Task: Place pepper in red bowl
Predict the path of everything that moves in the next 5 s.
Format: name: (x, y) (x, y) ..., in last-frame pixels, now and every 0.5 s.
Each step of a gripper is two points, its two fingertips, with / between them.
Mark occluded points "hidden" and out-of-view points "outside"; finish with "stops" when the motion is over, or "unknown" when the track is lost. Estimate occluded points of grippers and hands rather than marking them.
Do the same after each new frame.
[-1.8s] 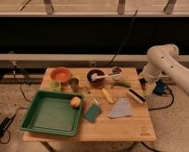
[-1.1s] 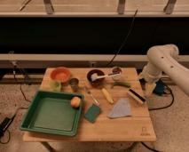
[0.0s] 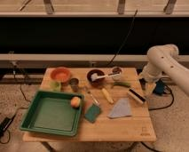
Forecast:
green chili pepper: (121, 85) (121, 85) (121, 85) (121, 85) (121, 85) (121, 85) (121, 84) (121, 84) (122, 83) (124, 79) (124, 77)
robot's right gripper: (146, 96)/(137, 81) (146, 96)/(137, 81) (139, 93)/(132, 79) (130, 89)/(126, 76) (128, 89)/(127, 77) (125, 91)/(125, 79) (124, 91)/(125, 80) (124, 90)/(125, 82) (125, 86)/(125, 85) (129, 80)/(129, 80) (130, 78)/(130, 77)

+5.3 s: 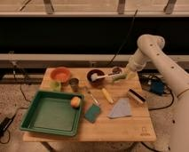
green chili pepper: (121, 77) (106, 79) (91, 80) (81, 78) (79, 78) (76, 76) (70, 74) (67, 73) (63, 72) (58, 70) (56, 71)
robot's right gripper: (126, 79)/(125, 78) (111, 80)/(111, 79) (95, 80)/(95, 79) (86, 79)/(86, 78) (86, 79)/(86, 78) (82, 77)/(82, 76) (77, 75)/(77, 74) (74, 75)/(74, 74) (70, 73)/(71, 72) (65, 72)/(65, 70) (61, 75)/(63, 67)

